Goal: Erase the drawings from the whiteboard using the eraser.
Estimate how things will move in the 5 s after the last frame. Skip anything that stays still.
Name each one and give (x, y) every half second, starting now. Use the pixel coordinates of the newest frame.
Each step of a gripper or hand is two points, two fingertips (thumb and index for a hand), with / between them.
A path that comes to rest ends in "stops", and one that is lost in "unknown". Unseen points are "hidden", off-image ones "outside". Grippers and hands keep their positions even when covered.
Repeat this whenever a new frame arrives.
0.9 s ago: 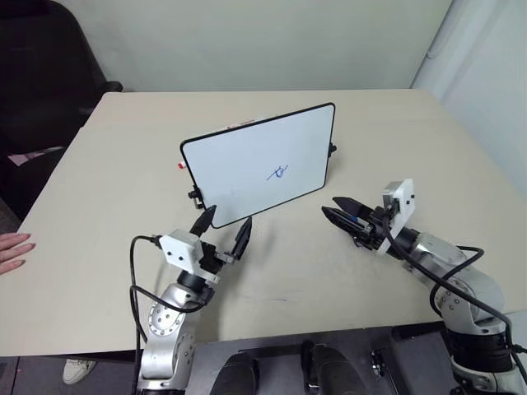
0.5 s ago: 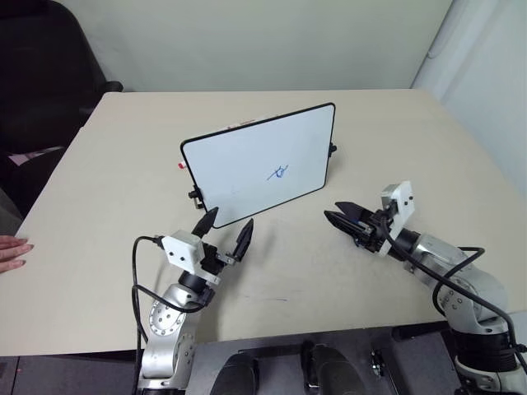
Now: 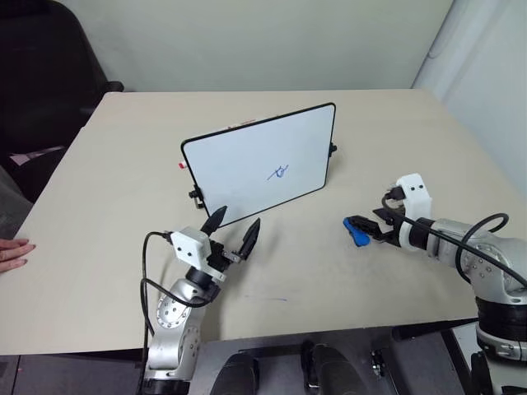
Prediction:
blue whiteboard eraser: (357, 231) (357, 231) (357, 231) (356, 231) (339, 212) (308, 190) (285, 181) (272, 176) (296, 175) (275, 178) (255, 179)
left gripper: (226, 206)/(259, 218) (231, 207)/(263, 220) (229, 211)/(262, 223) (228, 213)/(261, 225) (228, 214)/(261, 225) (223, 211)/(256, 222) (219, 208)/(252, 219) (219, 207)/(252, 218) (218, 208)/(251, 219) stops
right gripper: (347, 218)/(372, 211) (346, 239)/(371, 230) (349, 241)/(368, 234) (353, 241)/(364, 236) (338, 224)/(347, 219) (307, 202)/(316, 198) (285, 194)/(293, 189) (271, 189)/(279, 184) (291, 186)/(301, 182) (271, 189)/(280, 184) (252, 191)/(262, 186)
human hand: (0, 239)/(29, 240) (0, 237)/(30, 239) (6, 239)/(30, 239) (6, 241)/(29, 240) (4, 241)/(28, 240) (8, 239)/(28, 239) (2, 240)/(24, 242) (0, 242)/(21, 244) (0, 241)/(23, 242) (0, 245)/(15, 247) (0, 246)/(13, 248)

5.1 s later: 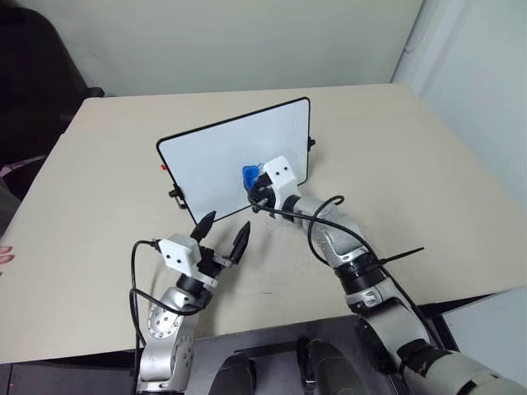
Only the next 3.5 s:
blue whiteboard eraser: (252, 179) (248, 172) (240, 166) (239, 167) (238, 167) (236, 168) (278, 194) (320, 219)
left gripper: (215, 211)/(249, 221) (217, 209)/(251, 219) (219, 207)/(253, 217) (221, 208)/(254, 218) (223, 209)/(256, 220) (223, 211)/(256, 221) (228, 210)/(260, 220) (232, 208)/(264, 219)
right gripper: (249, 191)/(259, 186) (245, 185)/(255, 180) (239, 181)/(248, 176) (237, 180)/(246, 175) (236, 180)/(245, 174) (233, 180)/(242, 174) (276, 206)/(285, 200) (318, 232)/(327, 225)

